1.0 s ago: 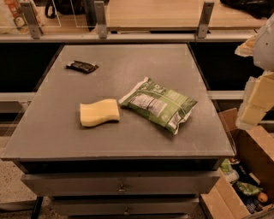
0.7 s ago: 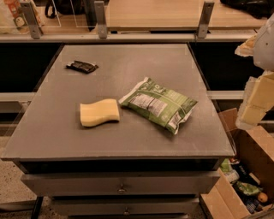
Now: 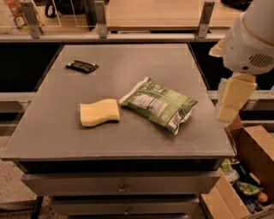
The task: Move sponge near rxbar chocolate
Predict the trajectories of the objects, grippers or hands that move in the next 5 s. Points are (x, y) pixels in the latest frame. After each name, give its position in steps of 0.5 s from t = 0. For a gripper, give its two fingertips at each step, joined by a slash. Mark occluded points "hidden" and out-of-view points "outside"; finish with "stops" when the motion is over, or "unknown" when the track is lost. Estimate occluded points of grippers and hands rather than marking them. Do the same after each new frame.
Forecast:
yellow sponge: (99, 113) (99, 113) (99, 113) (99, 113) (99, 113) (99, 113) (99, 113) (99, 114) (97, 118) (98, 112) (95, 100)
robot gripper: (221, 124)/(211, 53) (188, 128)/(183, 56) (155, 131)/(155, 60) (132, 130)/(135, 62) (117, 132)/(120, 67) (113, 134)/(116, 76) (112, 135)/(115, 83) (112, 133)/(114, 91) (113, 130)/(114, 103) (113, 122)/(114, 103) (110, 109)/(110, 92)

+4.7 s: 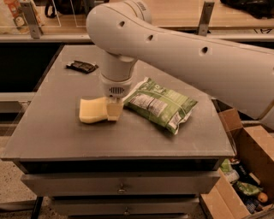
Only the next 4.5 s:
yellow sponge: (99, 109) (93, 95) (91, 78) (92, 64) (96, 61) (98, 64) (99, 67) (100, 70) (102, 71) (103, 72)
robot gripper: (113, 119)/(114, 103) (108, 104)/(108, 87) (105, 86)/(106, 71) (104, 73)/(106, 59) (106, 71)/(108, 58) (107, 75)/(111, 61) (107, 78)/(113, 62) (108, 81)/(116, 60) (112, 81)/(122, 52) (114, 80)/(126, 46)

